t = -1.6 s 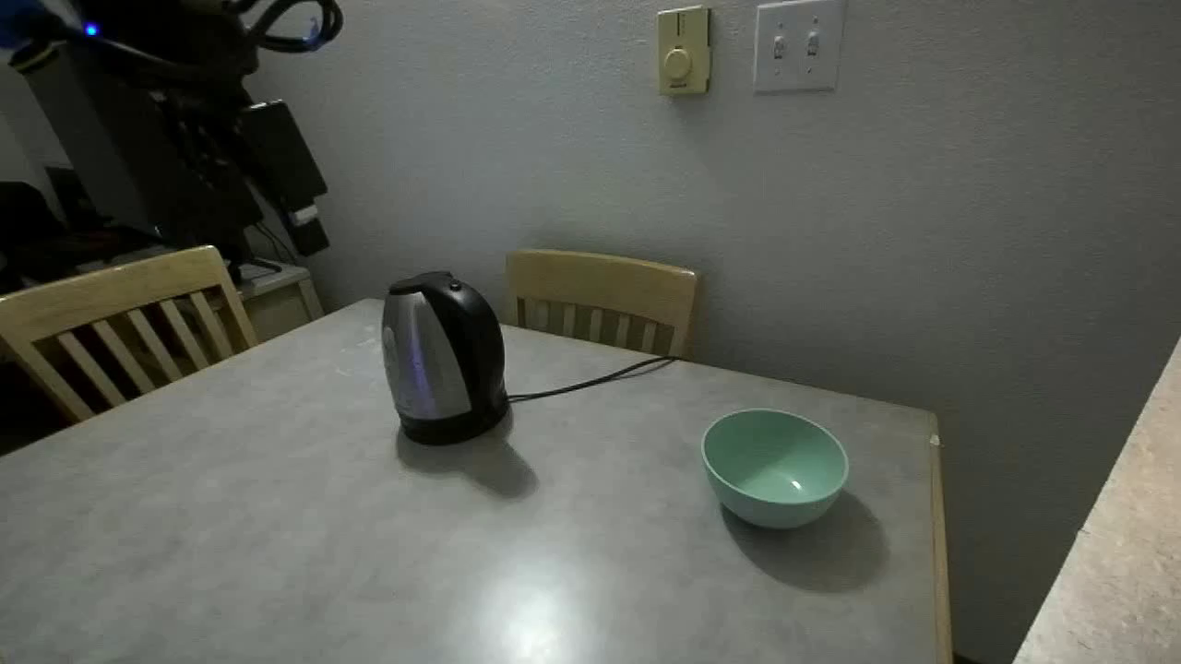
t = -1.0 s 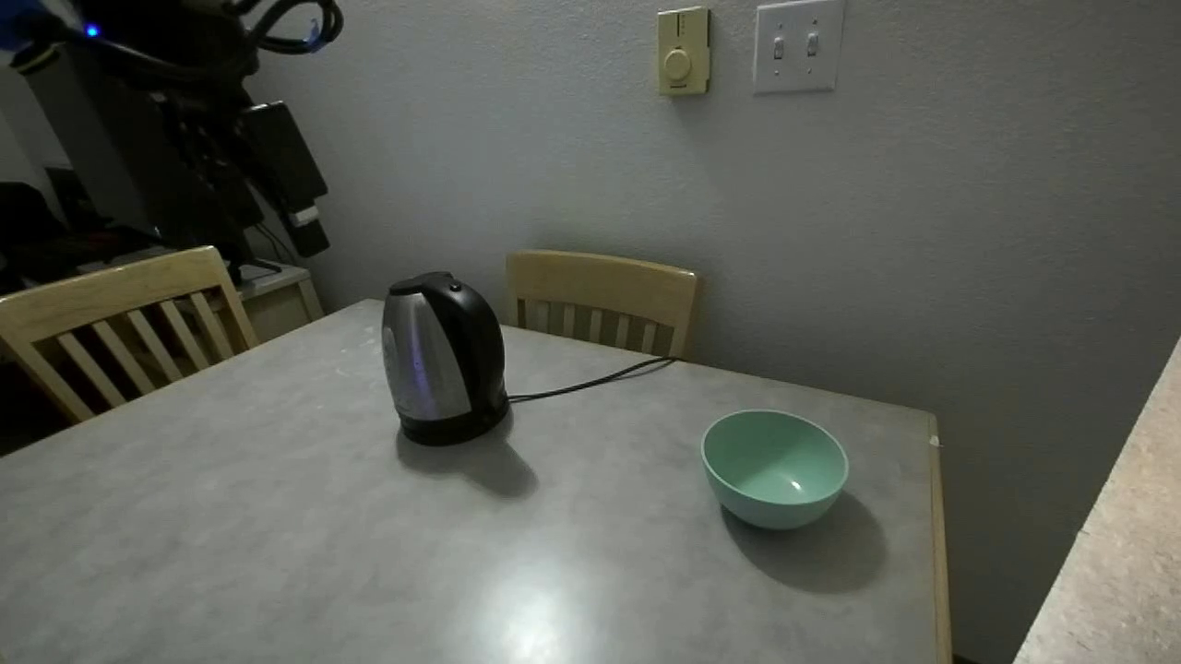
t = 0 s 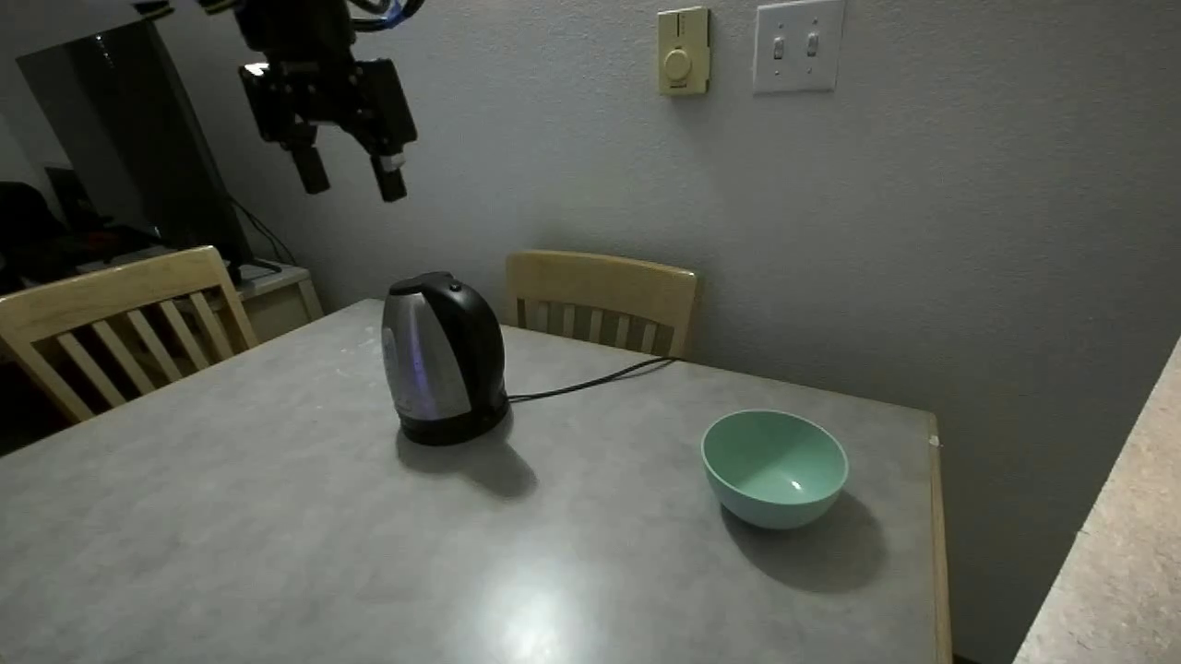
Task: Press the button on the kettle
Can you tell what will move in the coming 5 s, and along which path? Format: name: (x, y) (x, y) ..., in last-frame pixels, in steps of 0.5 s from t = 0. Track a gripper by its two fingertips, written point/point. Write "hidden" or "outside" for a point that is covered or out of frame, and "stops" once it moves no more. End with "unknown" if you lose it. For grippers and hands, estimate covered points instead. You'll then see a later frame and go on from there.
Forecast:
gripper: (397, 197)/(324, 192) (442, 217)/(371, 212) (440, 216)/(369, 210) (439, 215)/(396, 212) (429, 231)/(426, 230) (427, 250)/(426, 250) (443, 256)/(442, 256) (443, 283)/(443, 282) (429, 298)/(428, 297) (434, 281)/(434, 280) (446, 272)/(445, 271)

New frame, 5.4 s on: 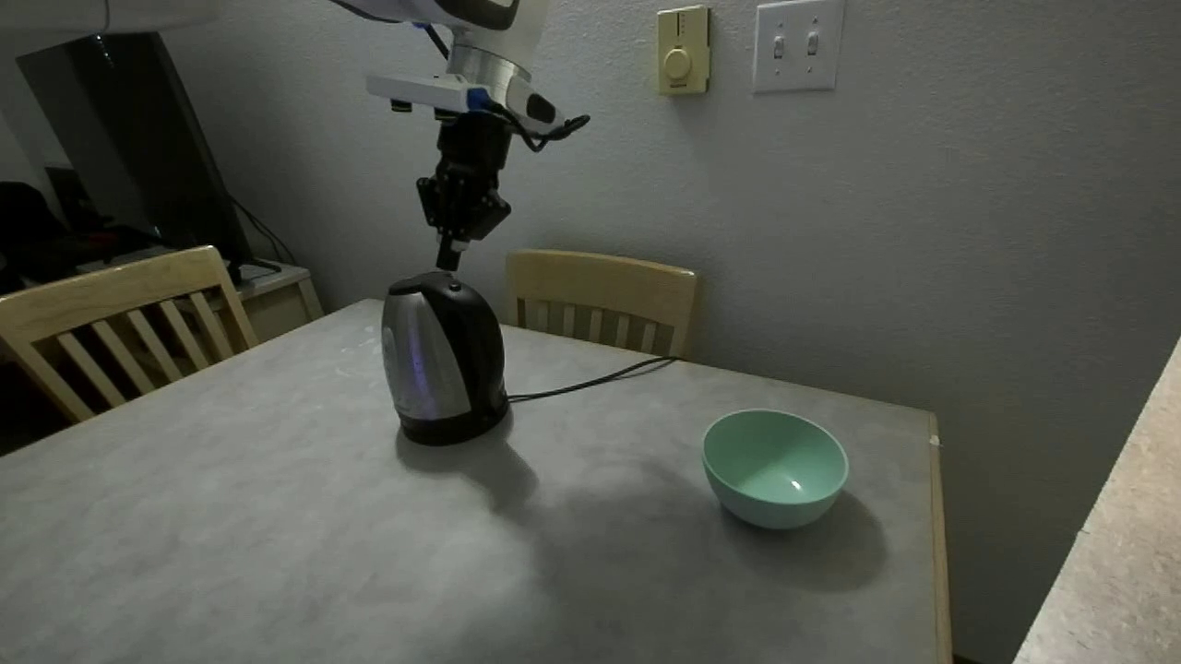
gripper: (448, 273)/(447, 273) (448, 271)/(448, 271) (458, 268)/(457, 268) (498, 269)/(497, 269) (499, 269)/(498, 269) (486, 265)/(486, 265) (480, 261)/(480, 260) (481, 258)/(480, 257) (481, 258)/(480, 257) (481, 255)/(480, 254) (489, 272)/(489, 272)

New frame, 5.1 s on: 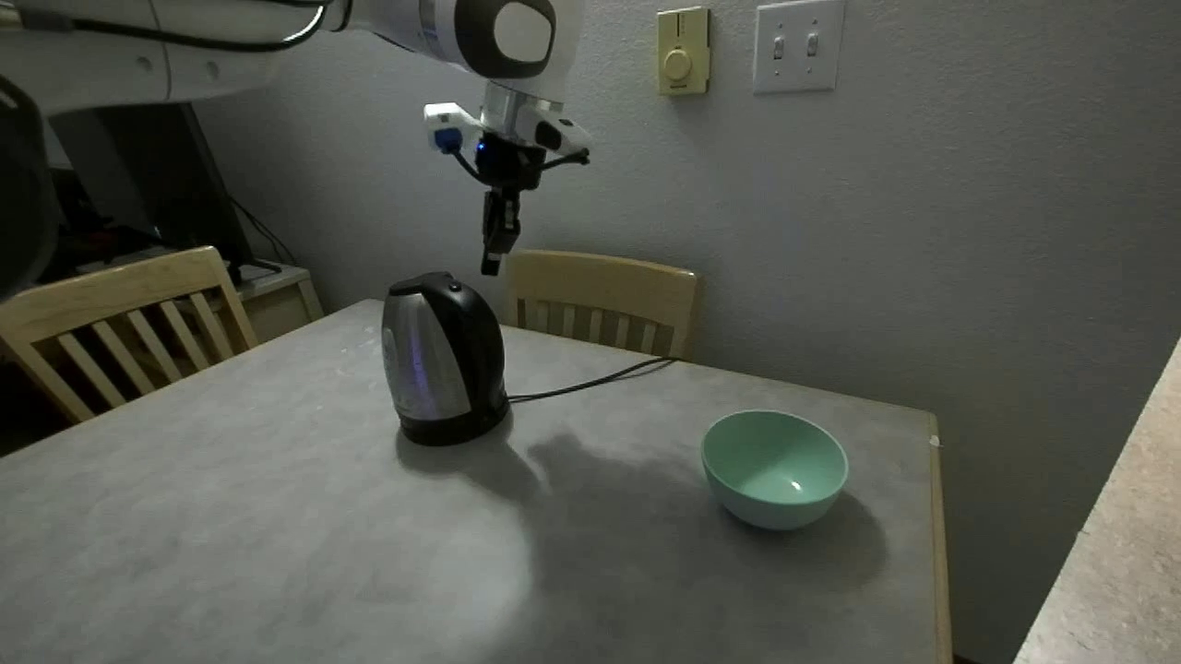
gripper: (490, 276)/(489, 275) (488, 277)/(488, 276) (490, 271)/(490, 271) (491, 275)/(491, 274) (493, 277)/(493, 277) (504, 288)/(504, 288) (492, 269)/(492, 269) (475, 270)/(475, 270) (463, 282)/(463, 282) (460, 289)/(461, 289) (453, 295)/(453, 295)

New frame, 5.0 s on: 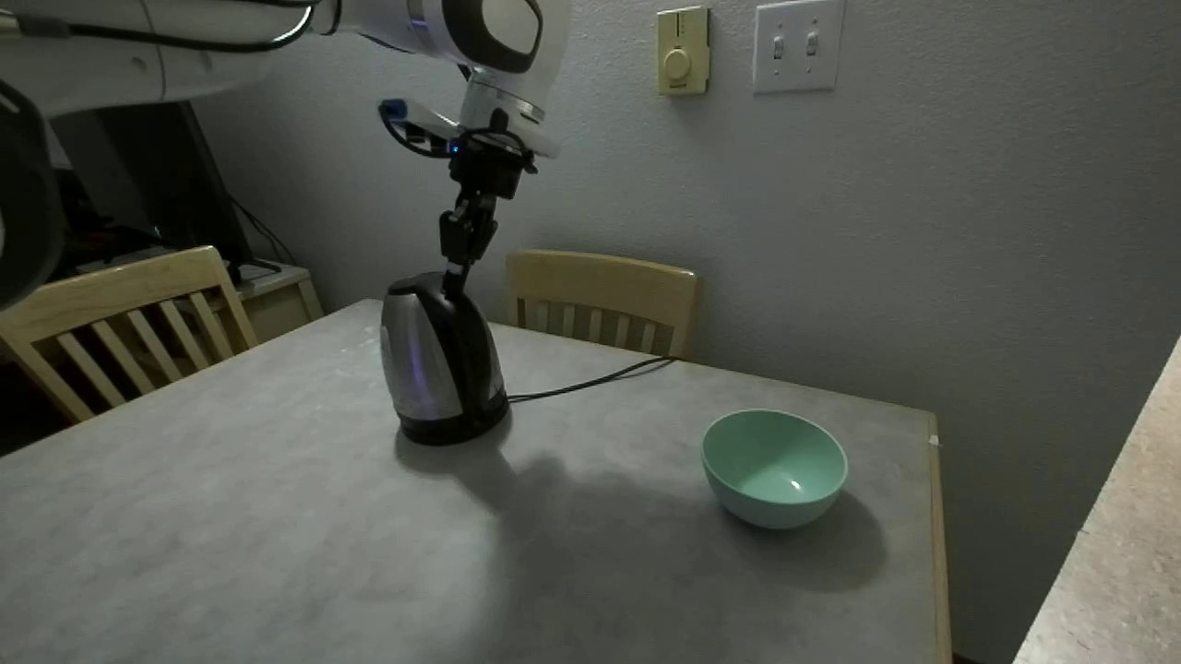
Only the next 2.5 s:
gripper: (453, 295)/(453, 295) (428, 302)/(428, 301) (440, 296)/(440, 296) (465, 284)/(465, 284) (468, 253)/(468, 253) (464, 220)/(464, 220)

